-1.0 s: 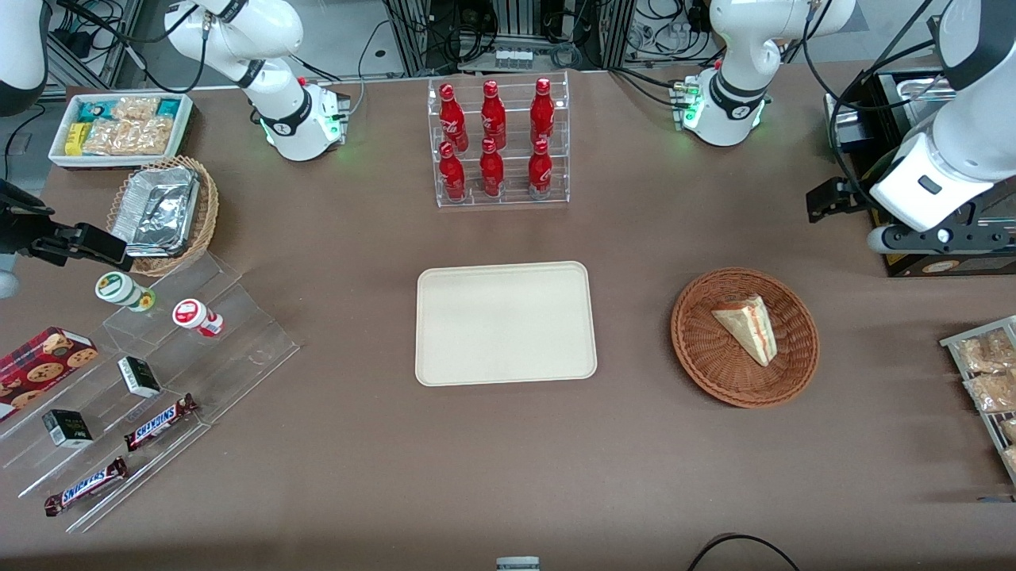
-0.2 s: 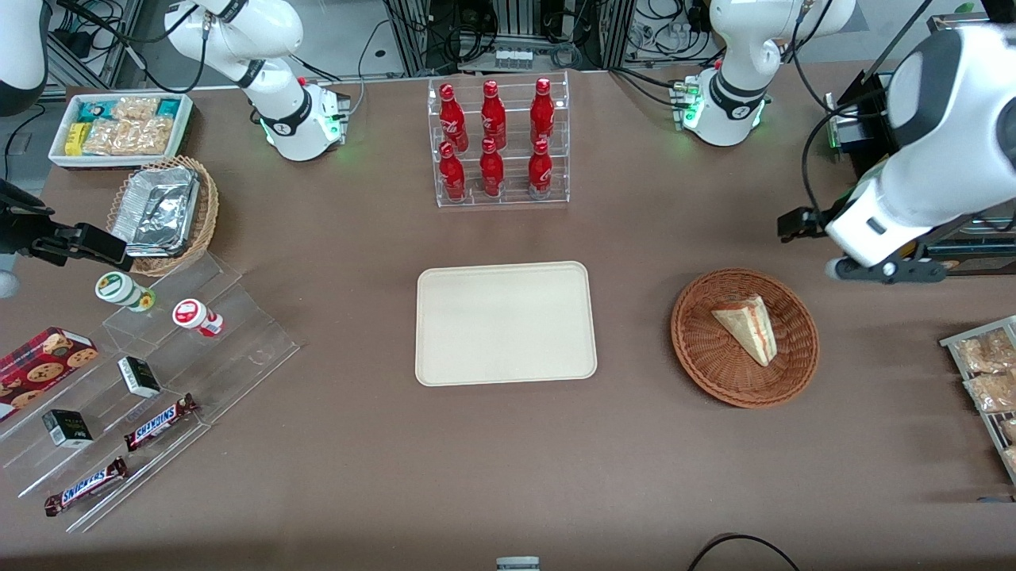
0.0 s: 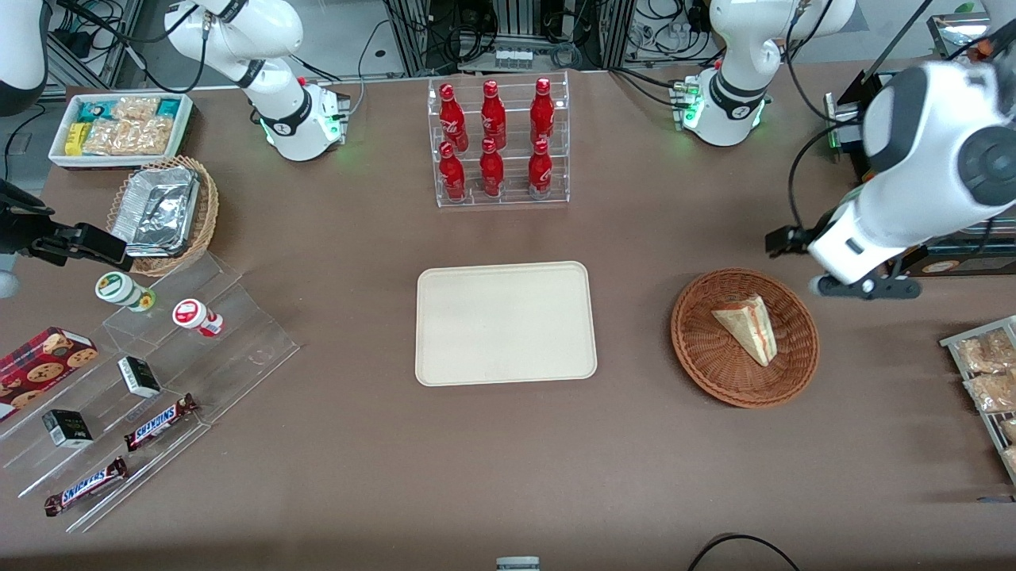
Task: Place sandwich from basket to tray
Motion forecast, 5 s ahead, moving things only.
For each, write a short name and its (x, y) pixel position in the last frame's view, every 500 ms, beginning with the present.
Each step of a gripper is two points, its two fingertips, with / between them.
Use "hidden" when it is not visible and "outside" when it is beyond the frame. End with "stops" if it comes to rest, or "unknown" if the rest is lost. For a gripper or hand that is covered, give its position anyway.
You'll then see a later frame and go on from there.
triangular wrapped sandwich: (749, 327) (749, 327) (749, 327) (749, 327) (749, 327) (749, 327) (749, 327) (751, 324) (728, 320) (654, 319) (583, 320)
gripper: (774, 252)/(830, 254) (749, 281)/(798, 283) (745, 299)/(789, 286) (745, 318)/(778, 292) (740, 324)/(771, 296) (741, 329)/(770, 301) (740, 326)/(760, 305) (753, 318)/(763, 309) (729, 308)/(736, 305) (650, 301)/(658, 299) (580, 300)/(588, 299)

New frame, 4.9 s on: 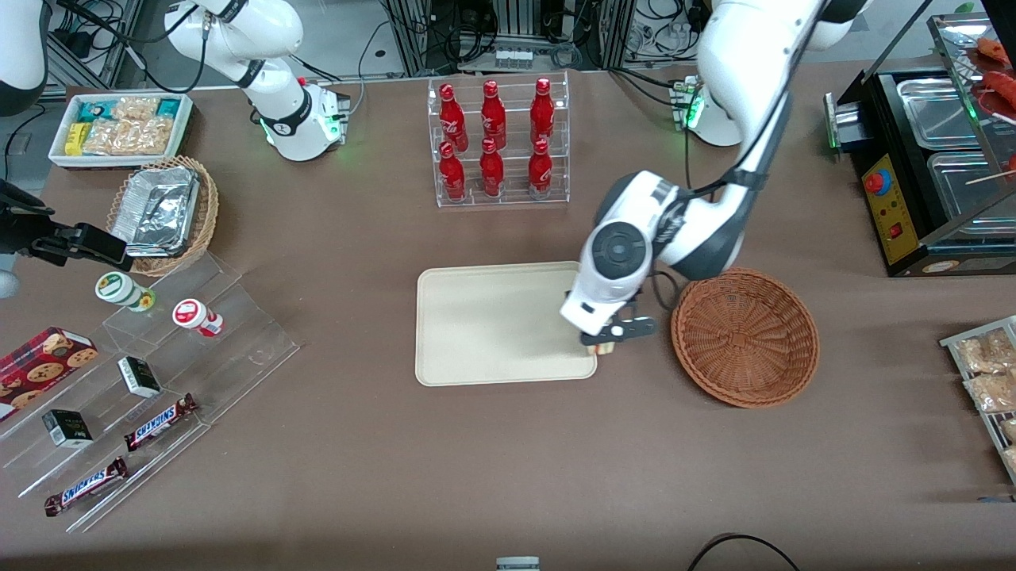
triangular wrapped sandwich: (599, 322) (536, 315) (515, 314) stops
gripper: (597, 302)/(604, 301) (533, 294)/(540, 293) (511, 298)/(518, 296) (509, 302)/(518, 300) (491, 307)/(527, 297) (482, 301)/(526, 290) (501, 297)/(550, 294) (550, 305)/(601, 304) (571, 300)/(625, 300) (610, 297)/(666, 295) (670, 281)/(729, 282)

